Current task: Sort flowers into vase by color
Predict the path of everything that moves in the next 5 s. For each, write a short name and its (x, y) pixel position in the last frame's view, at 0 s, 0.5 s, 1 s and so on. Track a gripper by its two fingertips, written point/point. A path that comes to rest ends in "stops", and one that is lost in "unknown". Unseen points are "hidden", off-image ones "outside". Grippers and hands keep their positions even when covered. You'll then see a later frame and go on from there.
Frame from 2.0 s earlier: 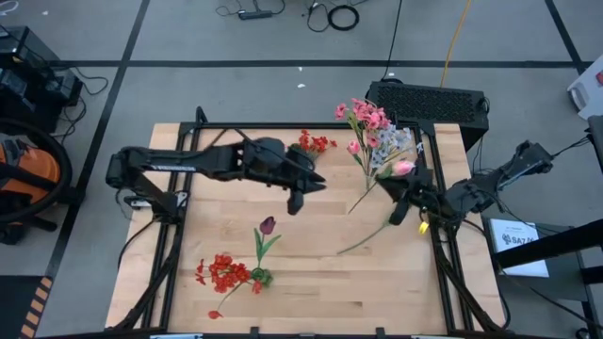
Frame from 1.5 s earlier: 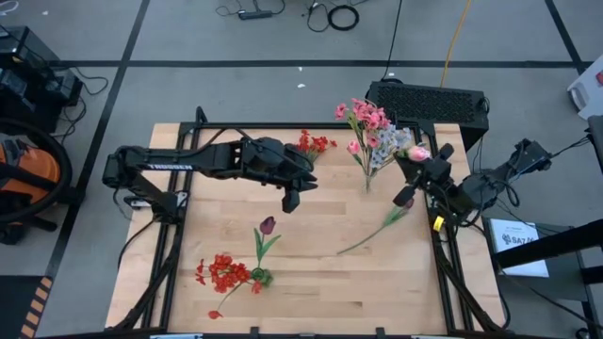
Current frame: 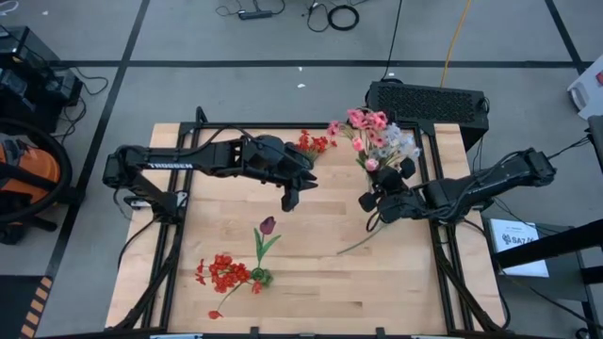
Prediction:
pink tulip: (371, 170) (371, 174) (373, 176) (375, 176) (377, 176) (382, 176) (388, 175) (392, 173) stops
robot's left gripper: (315, 178)/(316, 184) (313, 184)/(313, 190) (312, 181)/(314, 187) (312, 181)/(313, 187) (312, 181)/(313, 187) (311, 181)/(313, 187) (310, 177)/(313, 183) (315, 186)/(317, 191) (314, 186)/(316, 192) (304, 168)/(308, 172) (307, 169)/(311, 172)
robot's right gripper: (368, 169)/(368, 169) (365, 176)/(370, 170) (375, 171)/(381, 162) (380, 170)/(386, 163) (378, 177)/(384, 169) (388, 194)/(393, 187) (381, 208)/(384, 200) (397, 216)/(400, 208) (398, 227)/(399, 220) (412, 226)/(417, 220) (409, 221)/(413, 215)

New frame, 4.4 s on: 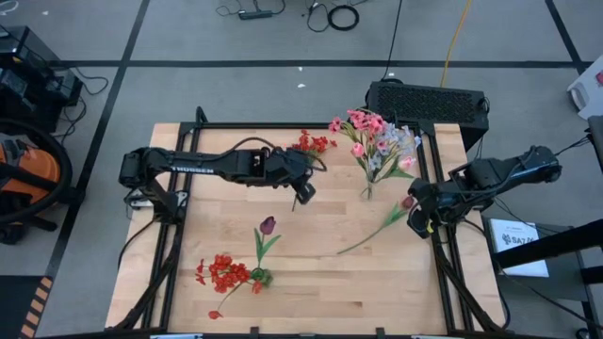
red flower bunch: (307, 159) (307, 159) (307, 159) (307, 159) (299, 155) (291, 152) (283, 148) (273, 157) (263, 166) (277, 164) (290, 162)
robot's left gripper: (308, 172)/(311, 176) (306, 168)/(310, 171) (305, 168)/(310, 171) (300, 158)/(307, 161) (298, 171)/(304, 174) (289, 170)/(289, 171) (273, 154)/(274, 154) (249, 164)/(249, 165) (246, 177)/(246, 178) (264, 179)/(264, 179) (281, 178)/(282, 179)
robot's right gripper: (412, 225)/(416, 220) (409, 221)/(414, 215) (404, 220)/(409, 214) (400, 220)/(404, 214) (396, 221)/(401, 215) (389, 220)/(393, 214) (367, 228)/(371, 222) (334, 242)/(338, 235) (309, 225)/(313, 220) (293, 197)/(296, 190) (290, 182)/(294, 175)

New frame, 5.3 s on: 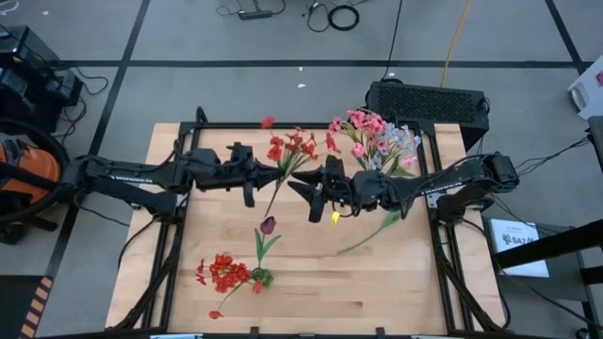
red flower bunch: (293, 156) (298, 159) (299, 158) (296, 166) (325, 190) (311, 227) (292, 240) (274, 245) (256, 250) (254, 261) (259, 263)
robot's left gripper: (283, 173)/(283, 173) (287, 174)/(287, 174) (290, 176)/(290, 176) (290, 179)/(290, 181) (268, 159)/(267, 164) (250, 161)/(250, 166) (251, 169)/(251, 174) (251, 172)/(250, 177) stops
robot's right gripper: (289, 182)/(292, 175) (288, 174)/(292, 167) (288, 172)/(290, 168) (290, 175)/(290, 175) (326, 186)/(326, 186) (309, 240)/(309, 240) (272, 254)/(272, 254) (265, 256)/(265, 256) (260, 256)/(260, 256) (261, 259)/(261, 259) (263, 260)/(264, 258)

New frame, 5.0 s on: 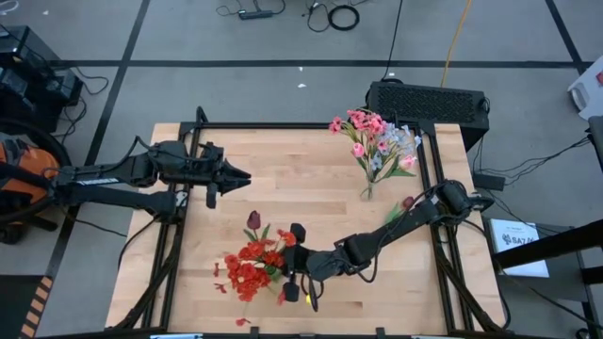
robot's left gripper: (250, 176)/(250, 181) (250, 176)/(250, 181) (250, 177)/(250, 183) (249, 180)/(249, 185) (249, 180)/(249, 185) (248, 182)/(248, 187) (248, 181)/(248, 186) (246, 184)/(246, 191) (243, 203)/(242, 209) stops
robot's right gripper: (263, 260)/(264, 258) (269, 265)/(270, 253) (302, 260)/(306, 245) (348, 237)/(358, 237) (365, 240)/(374, 242) (377, 230)/(385, 233) (378, 224)/(385, 226) (378, 227)/(378, 227) (375, 228)/(375, 228) stops

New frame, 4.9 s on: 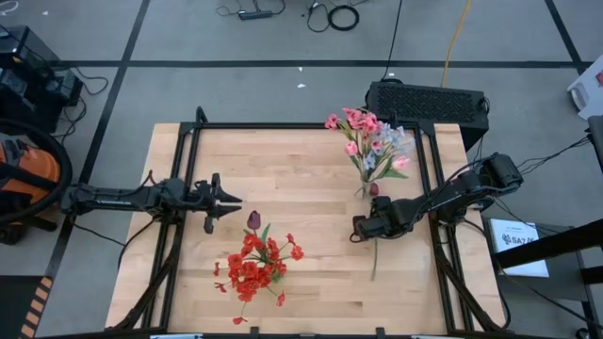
dark mauve tulip: (375, 224) (378, 228) (369, 245) (357, 258) (344, 271) (326, 279) (301, 280) (276, 281) (265, 280) (264, 277) (262, 274)
robot's right gripper: (374, 227)/(374, 227) (377, 229)/(377, 229) (374, 249)/(374, 249) (342, 226)/(342, 226) (345, 257)/(345, 257) (319, 289)/(319, 289) (282, 296)/(282, 296) (270, 271)/(270, 271) stops

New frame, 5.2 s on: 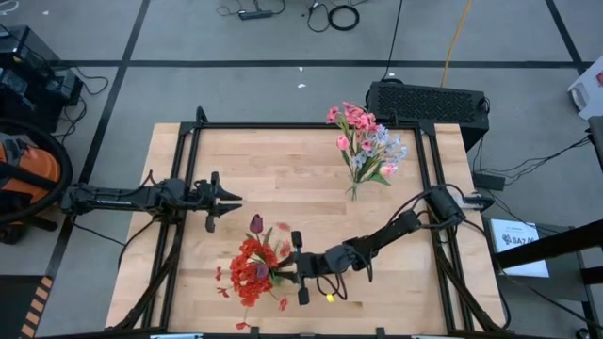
robot's right gripper: (267, 273)/(267, 270) (268, 272)/(268, 262) (284, 264)/(283, 251) (323, 245)/(323, 236) (351, 218)/(351, 210) (364, 211)/(364, 204) (370, 203)/(370, 196) stops

